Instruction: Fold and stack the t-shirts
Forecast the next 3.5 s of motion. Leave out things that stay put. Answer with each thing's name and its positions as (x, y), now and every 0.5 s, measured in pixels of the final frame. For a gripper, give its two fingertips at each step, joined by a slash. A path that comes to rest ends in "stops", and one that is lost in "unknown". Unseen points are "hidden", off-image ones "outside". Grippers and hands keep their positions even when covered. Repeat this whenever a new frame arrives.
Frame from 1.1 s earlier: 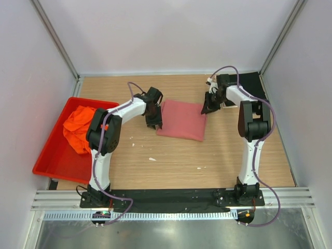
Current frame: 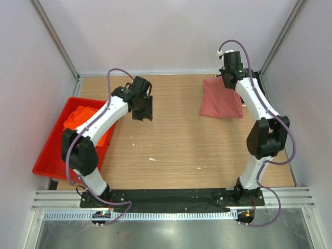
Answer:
folded pink t-shirt: (222, 99) (232, 88) (237, 86) (241, 87) stops
robot's left gripper: (144, 120)/(151, 119) (144, 120)/(152, 119) (144, 120)/(151, 120) (144, 120)/(151, 120) (144, 121)/(152, 120) (145, 121)/(153, 121) (147, 104)/(157, 103) (136, 112)/(153, 110)
robot's right gripper: (231, 83)/(232, 83) (243, 69)/(244, 68) (251, 69)/(252, 68) (256, 71)/(257, 71) (260, 69)/(261, 69) (258, 70)/(272, 68) (238, 61)/(258, 65) (211, 107)/(228, 112)

